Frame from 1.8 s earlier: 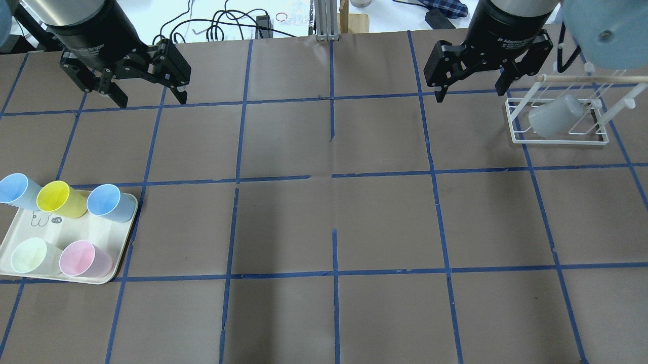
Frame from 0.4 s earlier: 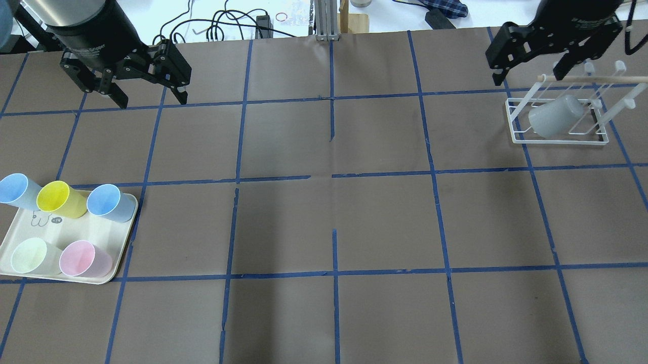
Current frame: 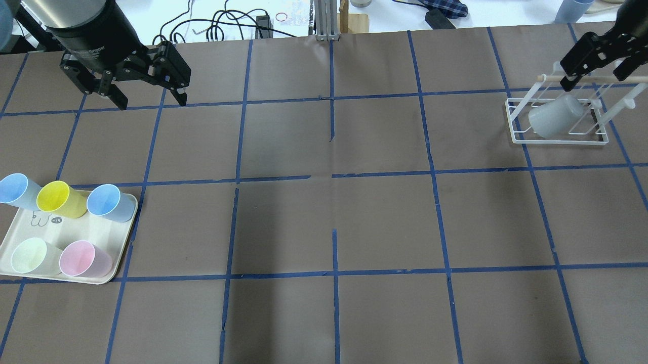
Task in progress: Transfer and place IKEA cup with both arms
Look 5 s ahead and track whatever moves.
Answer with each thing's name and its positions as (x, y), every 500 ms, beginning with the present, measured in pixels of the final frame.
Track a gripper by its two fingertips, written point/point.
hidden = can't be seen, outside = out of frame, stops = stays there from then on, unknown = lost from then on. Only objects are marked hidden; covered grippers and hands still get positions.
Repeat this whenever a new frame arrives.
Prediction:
pale grey-white plastic cup: (555, 116) (555, 116) (555, 116) (555, 116) (555, 116) (555, 116) (556, 115) (562, 110) (568, 105) (564, 102) (554, 99)
robot's right gripper: (564, 86)/(614, 77) (585, 96)/(623, 79) (570, 108)/(601, 92) (561, 110)/(590, 94) (554, 112)/(582, 96) (550, 116)/(576, 100) (549, 116)/(573, 102) (552, 113)/(571, 102) (562, 103)/(583, 91) (566, 94)/(587, 81) (536, 100)/(553, 93)

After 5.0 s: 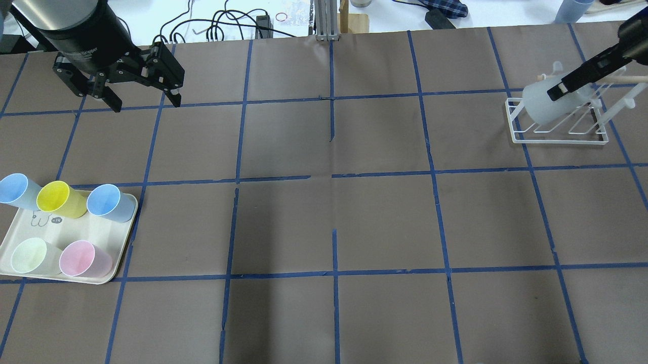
pale grey-white plastic cup: (554, 99) (494, 100) (450, 102) (404, 97) (360, 88) (340, 87) (335, 94) (329, 99) (329, 99) (328, 95) (327, 90)
robot's left gripper: (122, 109)/(176, 103) (123, 132)/(166, 111) (170, 144)/(185, 98) (245, 145)/(251, 93) (292, 147)/(298, 93) (302, 154)/(306, 100) (308, 141)/(308, 87) (319, 134)/(319, 85) (323, 128)/(324, 96) (323, 115)/(323, 104) (323, 111)/(323, 107)
robot's right gripper: (536, 100)/(553, 93) (488, 94)/(498, 100) (457, 90)/(460, 111) (413, 76)/(415, 109) (363, 65)/(366, 103) (343, 64)/(347, 102) (341, 73)/(345, 110) (335, 79)/(339, 115) (334, 79)/(339, 116) (334, 80)/(339, 117) (341, 67)/(346, 119)

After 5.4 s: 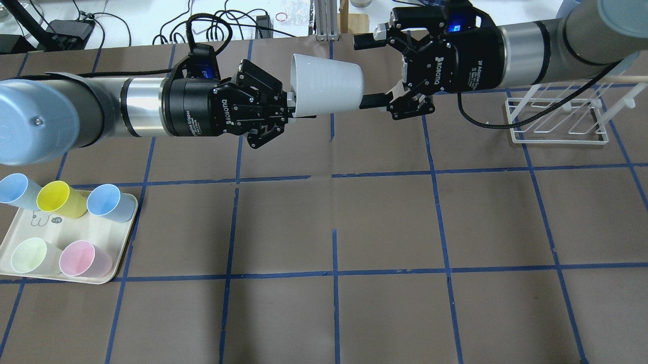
pale grey-white plastic cup: (326, 86) (260, 124) (168, 151) (61, 171) hidden hidden hidden (0, 237) (0, 242) (0, 248) (0, 250)
robot's left gripper: (320, 109)/(320, 107) (267, 132)/(268, 131) (156, 176)/(157, 175) (27, 174)/(28, 174) outside outside outside outside outside outside outside
robot's right gripper: (351, 45)/(356, 101) (380, 32)/(381, 89) (384, 68)/(391, 119) (392, 101)/(405, 143) (414, 129)/(441, 155) (433, 135)/(475, 146) (438, 122)/(488, 124) (443, 97)/(499, 95) (444, 92)/(501, 86) (444, 108)/(501, 102) (432, 103)/(488, 101)

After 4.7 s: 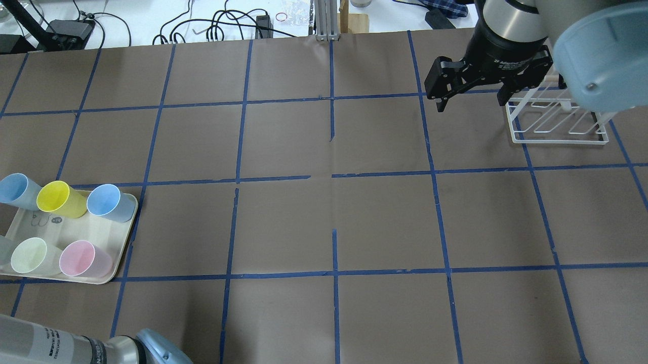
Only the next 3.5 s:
robot's left gripper: outside outside outside outside outside/(13, 168) (77, 121)/(120, 131) (141, 127)/(192, 124) (144, 132)/(198, 126)

